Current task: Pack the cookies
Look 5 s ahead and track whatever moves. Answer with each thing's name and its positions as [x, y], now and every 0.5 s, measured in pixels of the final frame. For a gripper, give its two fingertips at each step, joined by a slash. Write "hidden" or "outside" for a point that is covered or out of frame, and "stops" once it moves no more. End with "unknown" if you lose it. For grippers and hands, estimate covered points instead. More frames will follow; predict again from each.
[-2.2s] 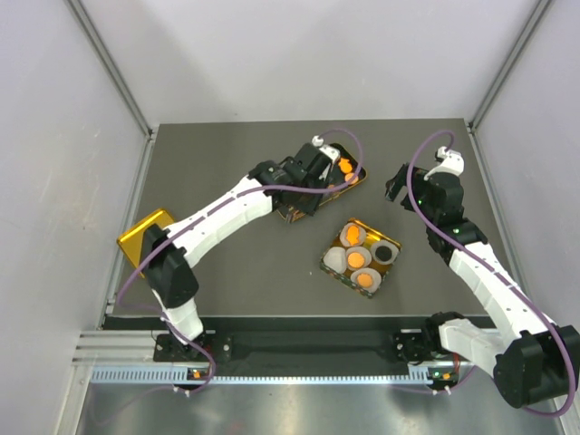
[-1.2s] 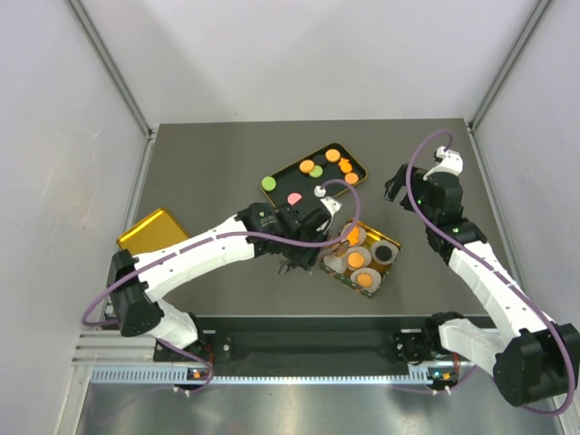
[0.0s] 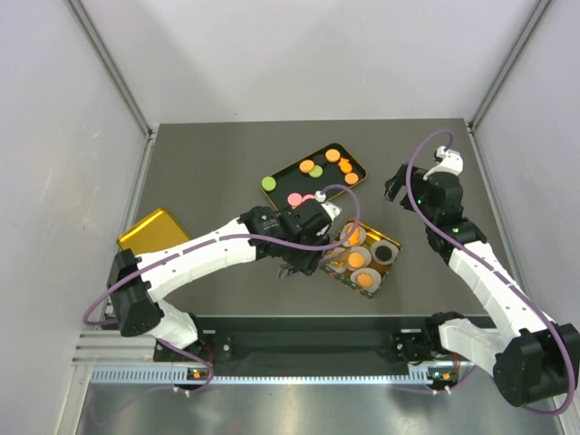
metal tongs: [312, 265] [264, 201] [227, 188] [227, 195] stops
green and gold tin lid: [155, 241] [155, 241] [155, 241] [155, 241] [155, 241] [155, 241] [155, 241] [155, 241] [156, 239] [157, 231] [159, 221]
robot's left gripper: [302, 261]/[314, 270] [257, 205]/[271, 206] [230, 200]/[242, 196] [220, 206]/[238, 199] [208, 195]/[232, 186] [158, 219]/[177, 203] [137, 263]/[150, 244] [129, 275]/[139, 257] [134, 276]/[140, 264] [135, 266]/[135, 266] [144, 249]/[144, 249]
robot's right gripper: [389, 182]/[419, 191] [384, 184]/[414, 192] [383, 181]/[413, 188] [385, 181]/[415, 187] [384, 181]/[415, 187] [382, 182]/[412, 187] [380, 182]/[410, 187] stops

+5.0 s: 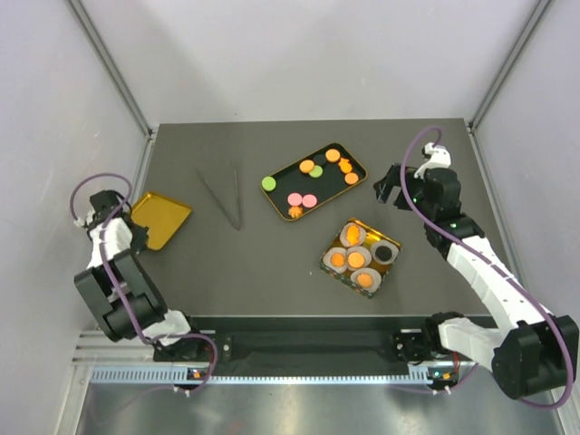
green and gold tin lid: [159, 220] [201, 205] [274, 202] [316, 200] [333, 199] [338, 198] [339, 193] [338, 189] stops
robot's left gripper: [145, 247]/[145, 247] [170, 218]/[170, 218] [249, 214]/[249, 214] [285, 214]/[285, 214] [300, 213]/[300, 213] [302, 212]/[306, 212] [309, 203]/[331, 218] [326, 219]/[339, 241] [335, 208]/[345, 226] [339, 199]/[345, 210] [346, 194]/[348, 199]
robot's right gripper: [377, 184]/[406, 189] [363, 189]/[389, 190] [346, 189]/[366, 188] [341, 191]/[360, 191] [343, 191]/[355, 191] [347, 192]/[348, 192] [349, 185]/[350, 186] [350, 184]/[352, 185] stops

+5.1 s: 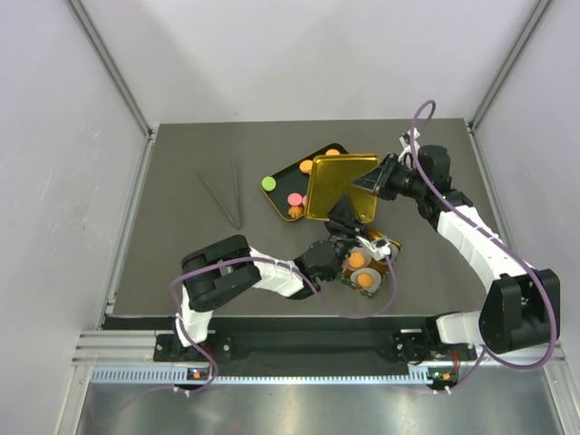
green and gold tin lid: [342, 188] [334, 177] [325, 167] [328, 173] [333, 207] [346, 221] [358, 233] [361, 243] [361, 249] stops
robot's left gripper: [347, 194]/[348, 198] [344, 192]/[345, 194] [331, 177]/[334, 179] [328, 168]/[331, 169] [327, 197]/[329, 197] [346, 212]/[347, 211] [359, 223]/[359, 222] [362, 233]/[363, 232] [364, 239]/[364, 238] stops
robot's right gripper: [354, 182]/[355, 183] [351, 176]/[370, 186] [393, 160]/[416, 172] [396, 186]/[420, 200] [400, 185]/[425, 199] [395, 200]/[418, 213] [394, 221]/[416, 236] [387, 238]/[409, 253] [382, 245]/[403, 261] [378, 246]/[397, 261] [377, 246]/[396, 261]

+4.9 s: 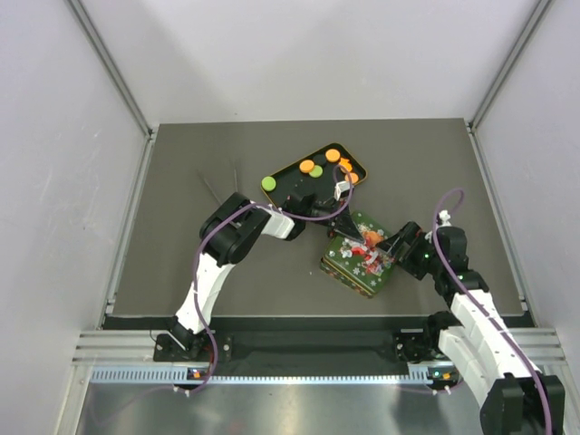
robot's left gripper: [364, 242]/[364, 240] [363, 241]/[364, 238] [359, 236]/[360, 232] [347, 230]/[349, 226] [337, 225]/[339, 222] [330, 224]/[334, 220] [324, 221]/[331, 218] [327, 234]/[335, 232] [327, 237]/[335, 235] stops

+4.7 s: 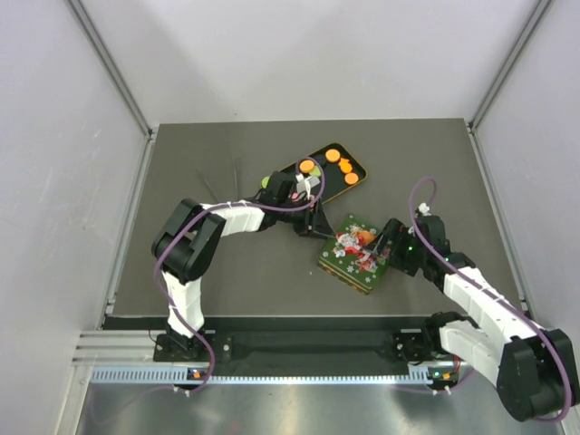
green and gold tin lid: [356, 252] [357, 250] [358, 248] [360, 247] [361, 247] [360, 246] [358, 245] [358, 241] [359, 239] [363, 245] [364, 249]
square cookie tin with paper cups: [356, 256] [357, 254] [357, 252] [359, 251] [360, 250] [359, 249] [358, 247] [358, 245] [359, 243] [363, 248] [364, 252]
robot's left gripper: [327, 237]/[335, 235] [331, 240]/[339, 237] [329, 242]/[339, 239] [331, 243]/[340, 239] [330, 246]/[341, 242] [329, 245]/[342, 241] [326, 236]/[343, 232] [324, 229]/[339, 224] [327, 228]/[340, 223] [329, 253]/[344, 249] [314, 249]/[332, 247]
robot's right gripper: [366, 248]/[389, 261] [366, 246]/[390, 259] [364, 238]/[389, 248] [363, 235]/[390, 243] [362, 236]/[390, 243] [362, 234]/[389, 240] [361, 233]/[389, 238] [360, 229]/[387, 234] [360, 224]/[386, 230] [349, 207]/[374, 212] [366, 181]/[394, 187]

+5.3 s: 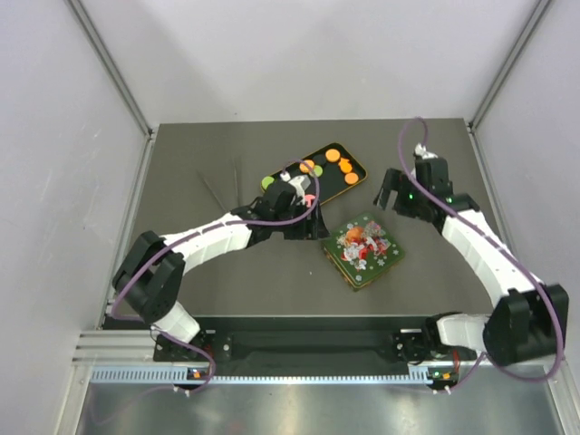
robot's left gripper: [311, 237]/[329, 236] [316, 237]/[333, 240] [322, 242]/[335, 242] [325, 241]/[335, 239] [326, 240]/[336, 238] [321, 252]/[337, 251] [320, 244]/[337, 246] [324, 245]/[337, 246] [325, 245]/[336, 246] [327, 243]/[337, 244] [329, 243]/[341, 245]
robot's right gripper: [376, 202]/[406, 210] [379, 245]/[407, 255] [372, 251]/[398, 263] [371, 243]/[396, 255] [372, 238]/[398, 249] [369, 235]/[395, 245] stops

